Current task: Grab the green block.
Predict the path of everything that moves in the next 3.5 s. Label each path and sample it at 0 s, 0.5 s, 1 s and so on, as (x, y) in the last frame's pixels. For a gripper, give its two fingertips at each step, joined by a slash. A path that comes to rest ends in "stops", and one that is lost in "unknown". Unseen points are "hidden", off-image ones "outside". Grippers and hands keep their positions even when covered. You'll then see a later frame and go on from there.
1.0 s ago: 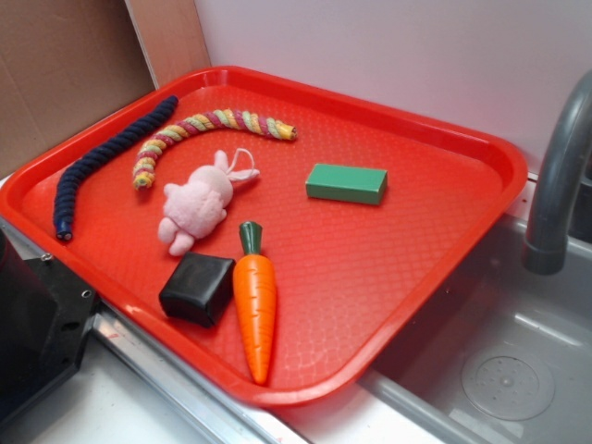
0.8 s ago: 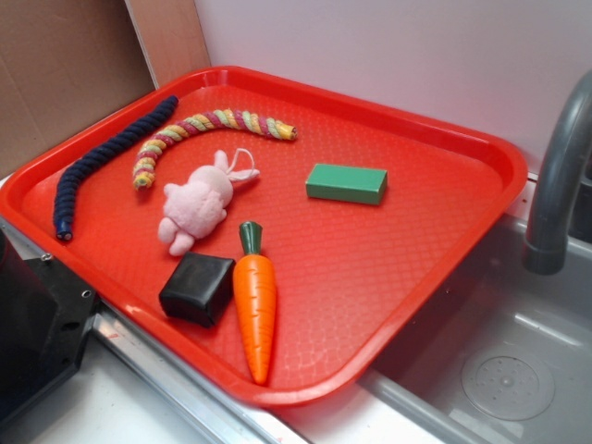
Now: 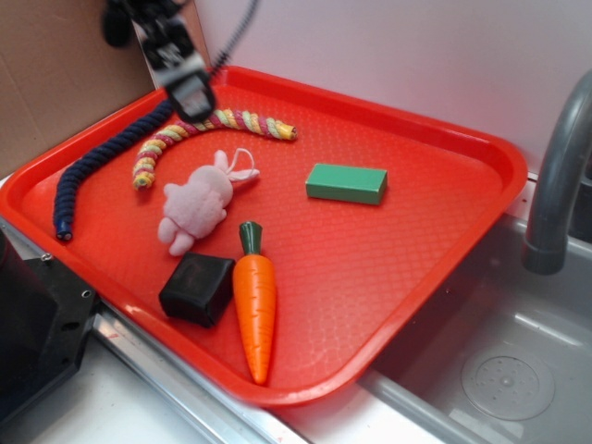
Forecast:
green block: (347, 183) (347, 183) (344, 183) (336, 183) (327, 183) (303, 174) (213, 126) (146, 65)
robot's right gripper: (200, 75)/(214, 110) (231, 96)/(241, 136) (299, 127)/(309, 171) (359, 156)/(354, 204) (380, 167)/(377, 208) (357, 168)/(354, 202) (264, 111)/(275, 140) (174, 61)/(204, 70)

